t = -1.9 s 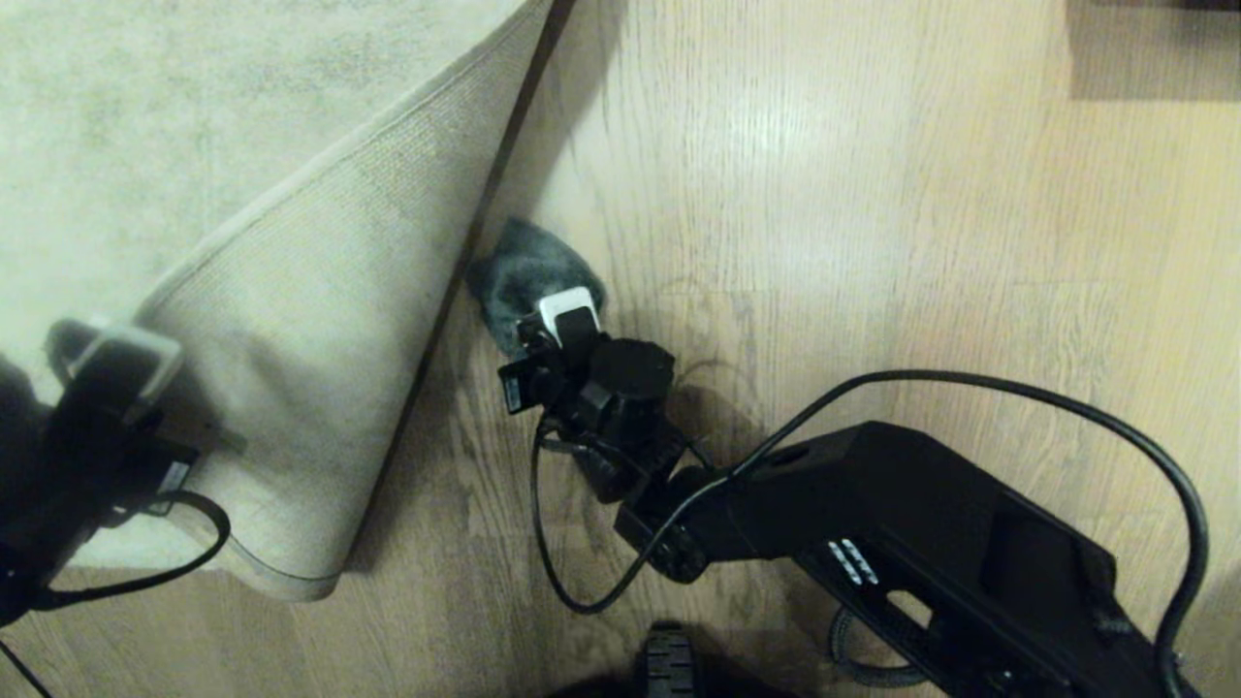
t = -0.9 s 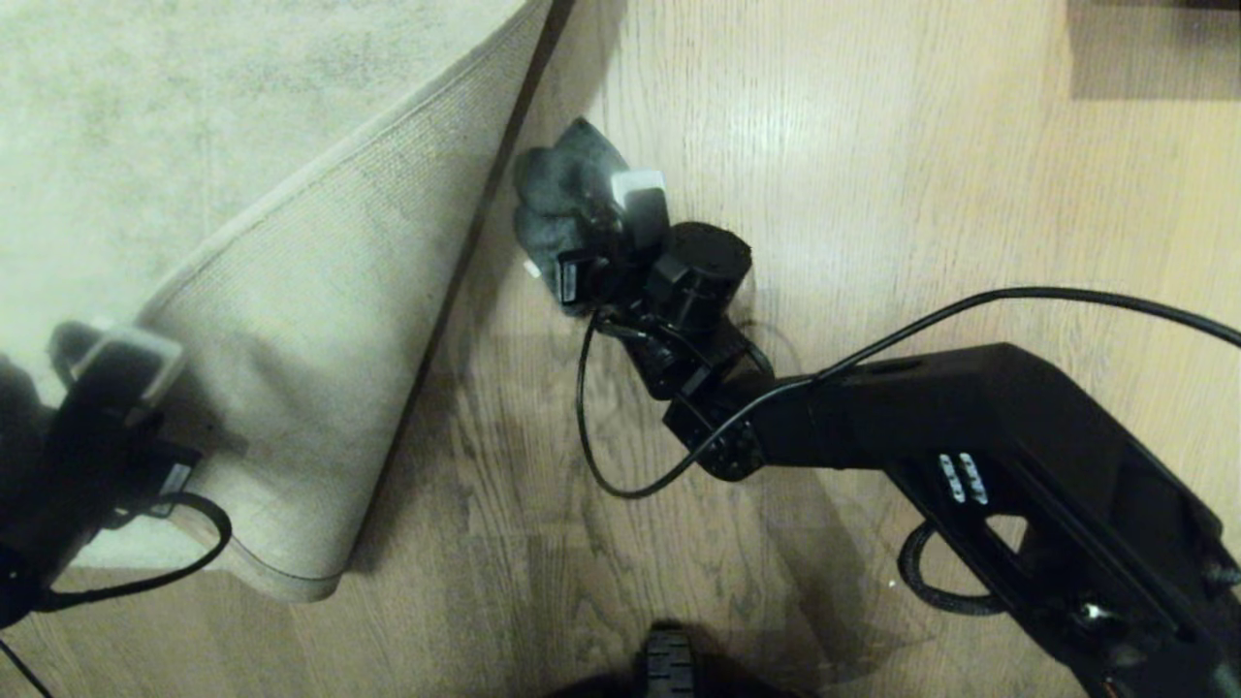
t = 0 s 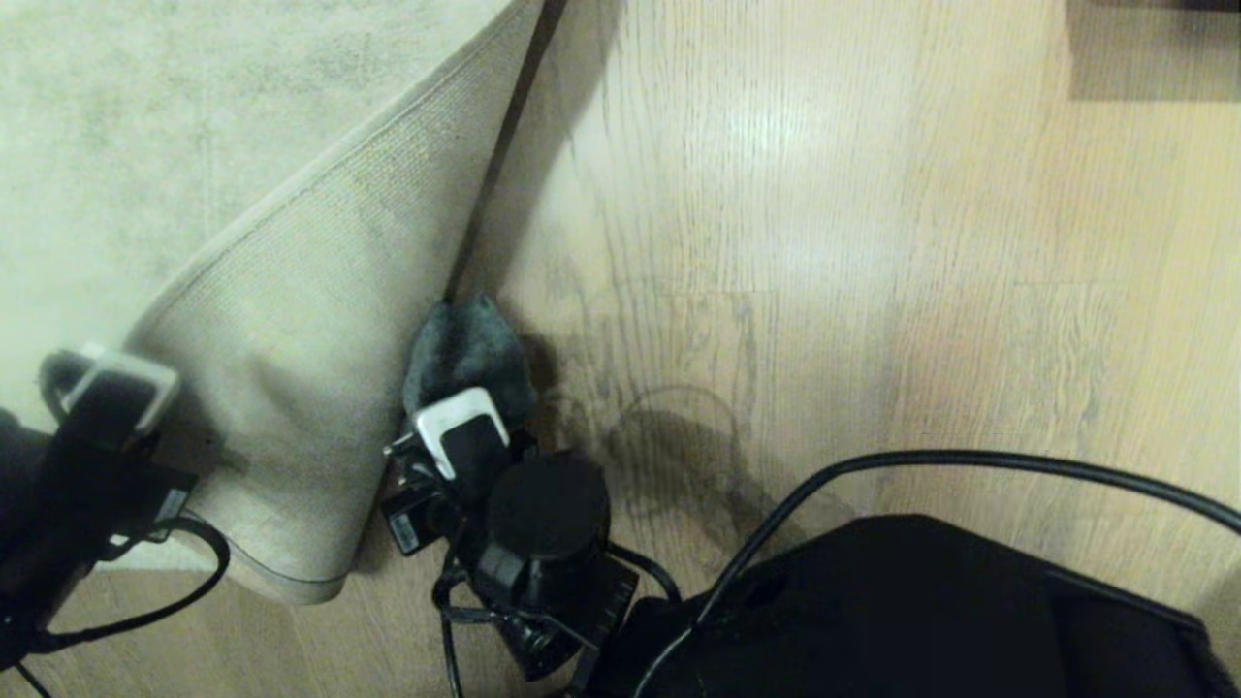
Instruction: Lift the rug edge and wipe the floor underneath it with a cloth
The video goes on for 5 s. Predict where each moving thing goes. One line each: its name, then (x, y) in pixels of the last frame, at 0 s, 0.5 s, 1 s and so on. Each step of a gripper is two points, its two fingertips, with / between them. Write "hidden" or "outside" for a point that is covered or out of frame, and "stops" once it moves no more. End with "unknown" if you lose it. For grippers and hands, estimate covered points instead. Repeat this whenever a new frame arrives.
dark grey cloth: (469, 378) (479, 372) (506, 310) (505, 306) (504, 302) (449, 408) (470, 399) (502, 366) (483, 382) (465, 398) (467, 407)
robot's left gripper: (127, 449)/(140, 452) (129, 452)/(142, 455) (135, 452)/(147, 455) (137, 453)/(149, 456) (137, 453)/(150, 456) (142, 458)/(154, 461) (144, 470)/(156, 473) stops
robot's right gripper: (391, 421)/(395, 420) (409, 409)/(412, 408) (489, 302)/(493, 301) (493, 233)/(496, 233) (425, 330)/(428, 329) (369, 495)/(373, 492) (409, 462)/(412, 460) (483, 336)/(486, 334) (465, 242)/(469, 241) (381, 385)/(385, 383) (373, 502)/(376, 499)

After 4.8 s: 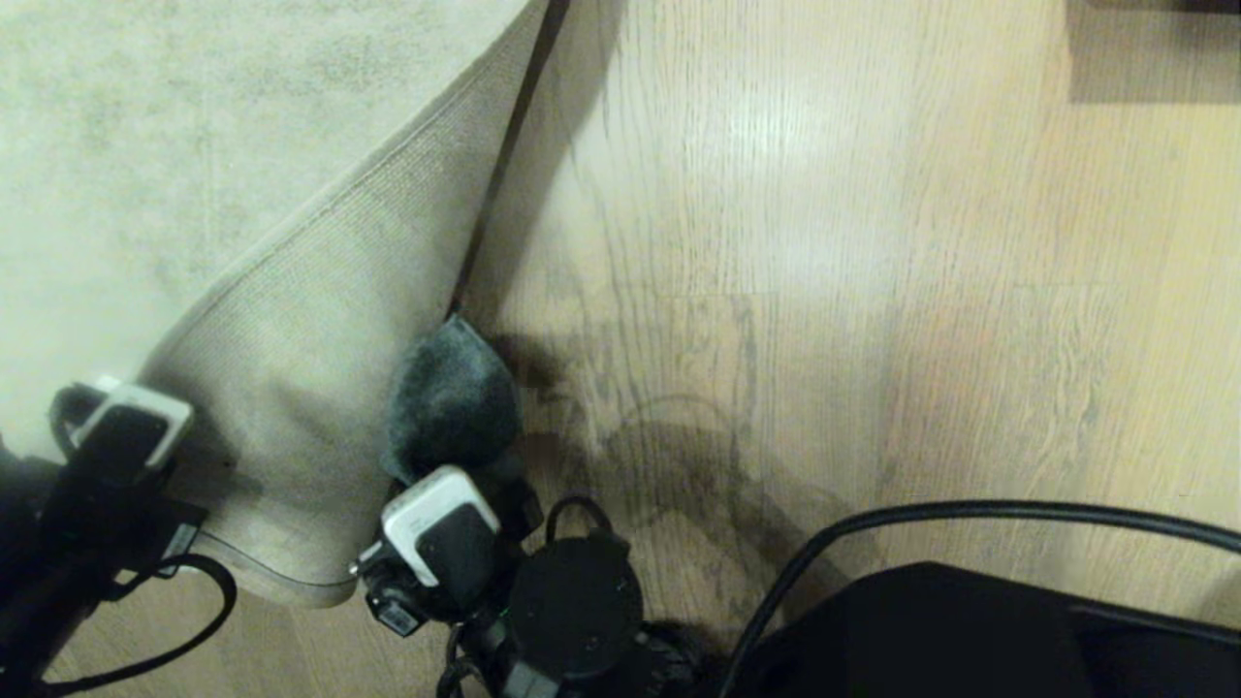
dark grey cloth: (454, 407) (486, 407) (507, 382) (528, 289) (613, 172) (751, 138) (908, 184) (1125, 336) (1208, 496) (1213, 574) (1193, 604)
robot's left gripper: (145, 477)/(157, 480) (146, 479)/(158, 482) (149, 480)/(161, 483) (149, 483)/(161, 486) (150, 483)/(162, 487) (151, 486)/(164, 489) (151, 487)/(164, 491) (152, 501)/(164, 504) (163, 501)/(175, 505) stops
robot's right gripper: (375, 475)/(379, 472) (405, 492)/(408, 490) (484, 391)/(486, 390) (504, 275)/(506, 274) (574, 147)/(577, 147) (739, 96)/(742, 96) (907, 154)/(911, 153) (1163, 330)/(1168, 329) outside outside outside

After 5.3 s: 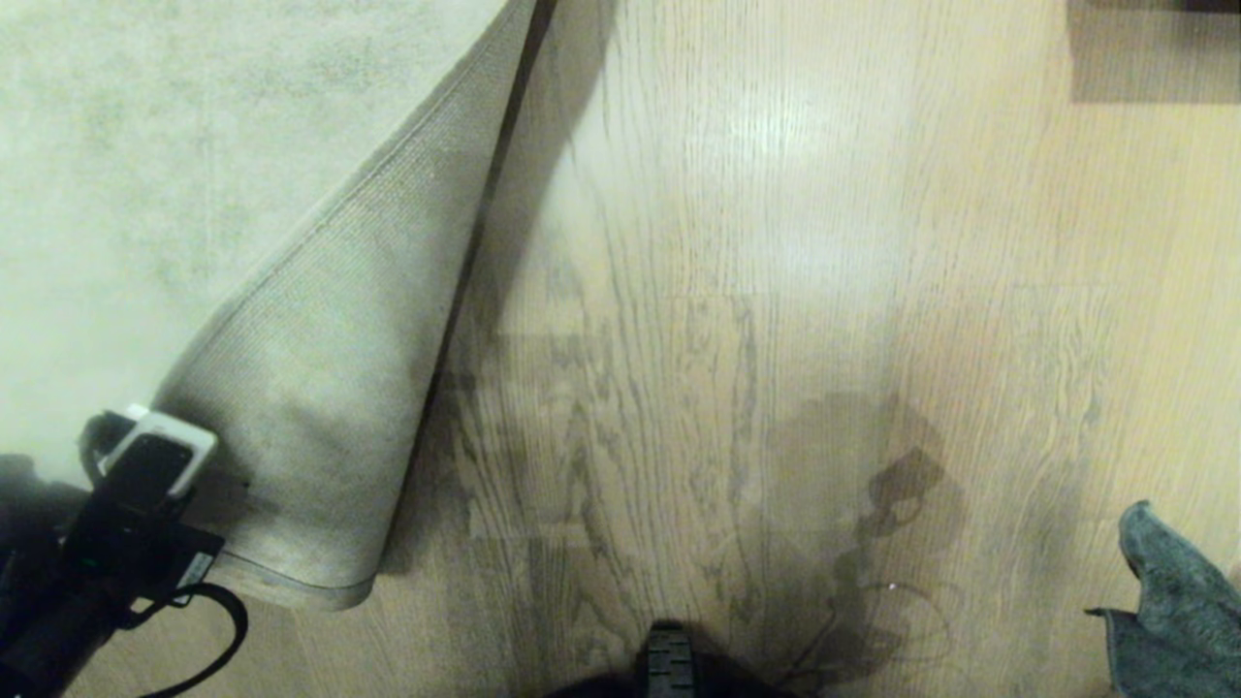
pale grey rug: (231, 273) (231, 273) (231, 273) (231, 273) (231, 273) (231, 273) (246, 269) (275, 260) (281, 258) (282, 256) (304, 272)
robot's left gripper: (165, 504)/(176, 507) (166, 503)/(178, 507) (166, 501)/(178, 504) (167, 501)/(179, 504) (169, 500)/(180, 504) (172, 500)/(183, 503) (148, 495)/(207, 510) (116, 467)/(230, 494) (83, 418)/(229, 446) (3, 367)/(190, 388) outside/(141, 357)

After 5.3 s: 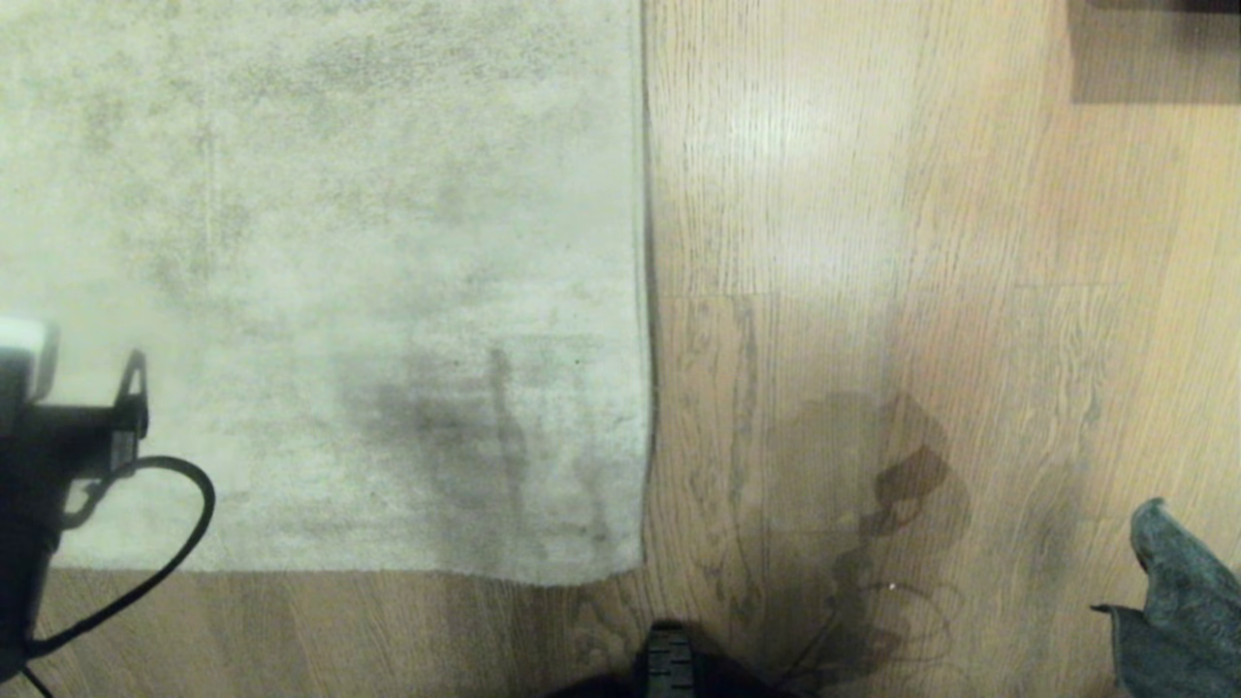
robot's left gripper: outside/(134, 368) (117, 424)/(125, 425) (307, 483)/(310, 485) (479, 567)/(480, 569) (528, 601)/(530, 604) (537, 587)/(538, 589) (552, 546)/(553, 548) (571, 530)/(572, 531) (546, 527)/(547, 529) (478, 486)/(480, 488) (336, 482)/(339, 483)

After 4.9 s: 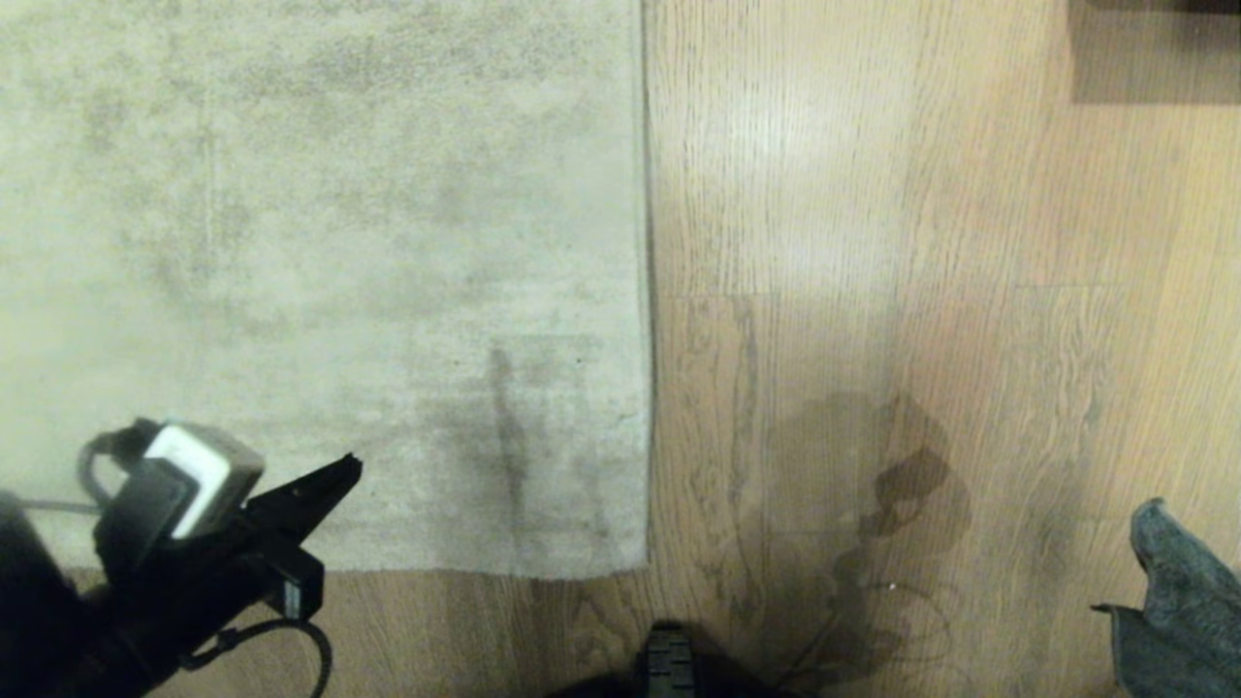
pale grey rug: (322, 285) (322, 285) (322, 285) (322, 285) (322, 285) (322, 285) (322, 285) (322, 285) (322, 285) (321, 284) (292, 284)
robot's left gripper: (358, 475)/(360, 476) (251, 554)/(254, 555) (195, 688)/(198, 690) outside outside stops

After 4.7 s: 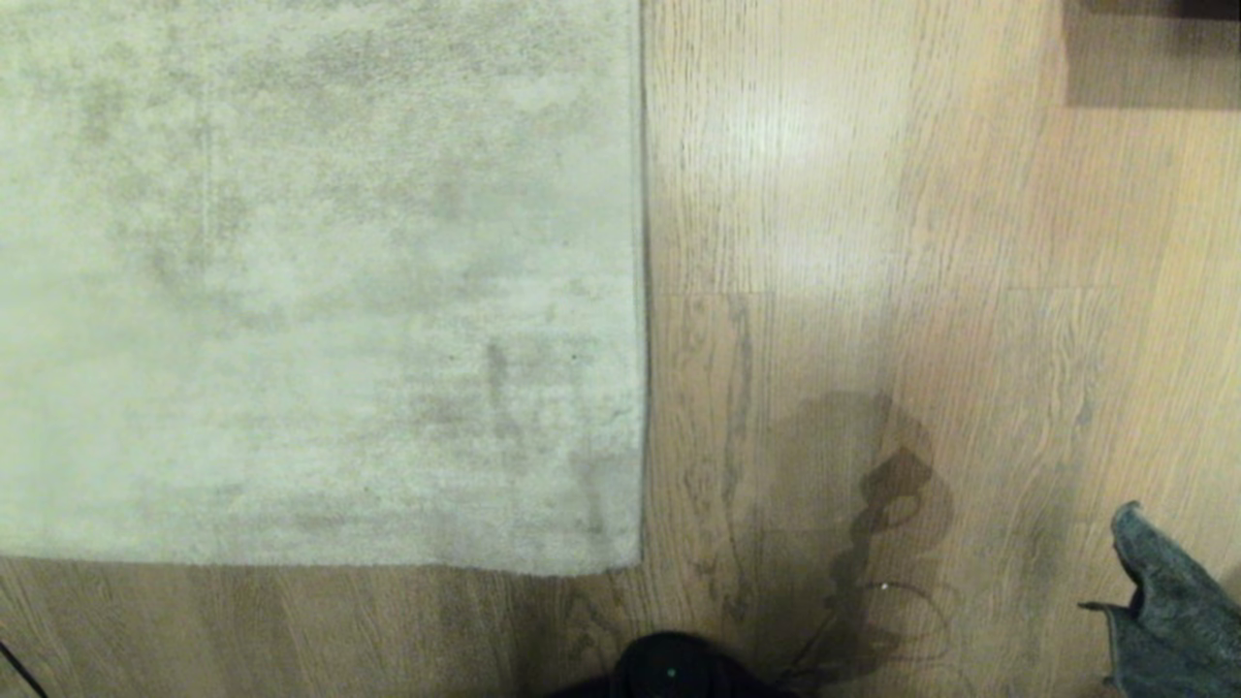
pale grey rug: (320, 283) (278, 285) (268, 285) stops
dark grey cloth: (1179, 620) (1184, 619) (1191, 622) (1185, 622) (1183, 622) (1185, 612) (1183, 559) (1164, 449) (1127, 402) (1087, 344) (1076, 322)
robot's right gripper: outside outside outside outside outside outside outside (1222, 462)/(1227, 462) (1153, 402)/(1157, 403) (1109, 334)/(1113, 335) (1096, 323)/(1100, 324)

